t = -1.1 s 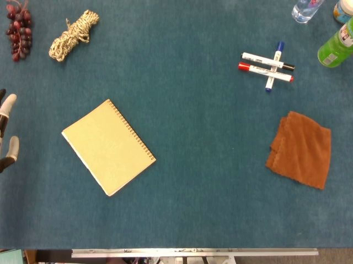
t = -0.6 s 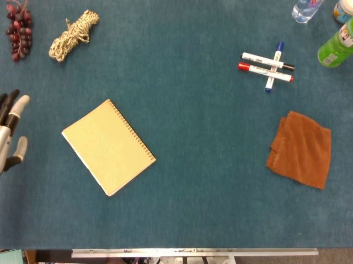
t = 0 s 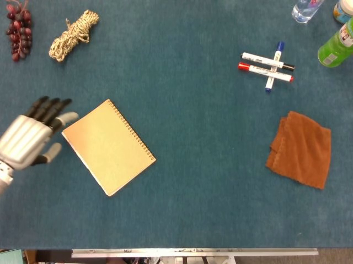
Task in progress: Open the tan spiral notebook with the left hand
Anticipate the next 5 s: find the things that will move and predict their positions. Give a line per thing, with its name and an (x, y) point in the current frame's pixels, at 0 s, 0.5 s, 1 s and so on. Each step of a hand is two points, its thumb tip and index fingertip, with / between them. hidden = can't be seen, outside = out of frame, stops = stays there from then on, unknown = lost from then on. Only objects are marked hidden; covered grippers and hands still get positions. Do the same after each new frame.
tan spiral notebook: (109, 147) (109, 147) (109, 147) (110, 147) (115, 145) (123, 142) (121, 143) (107, 146) (92, 148) (96, 155) (104, 162)
five-fingered robot hand: (58, 145)/(76, 115) (78, 161)/(101, 133) (78, 164)/(100, 136) (82, 164)/(103, 139) (91, 162)/(108, 142) (102, 159)/(114, 149) (104, 155)/(112, 150) (87, 148)/(95, 144) (86, 143)/(92, 141) (123, 149)/(128, 149) (146, 154)/(159, 142)

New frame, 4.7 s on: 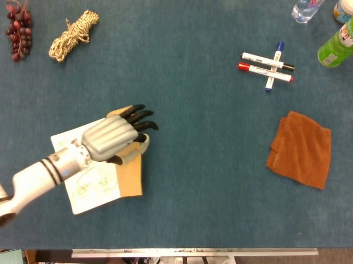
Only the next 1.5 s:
tan spiral notebook: (100, 159) (107, 164) (110, 167) (110, 167)
five-fingered robot hand: (137, 152)/(142, 152) (152, 155)/(171, 136) (144, 147)/(166, 114) (81, 130)/(89, 92)

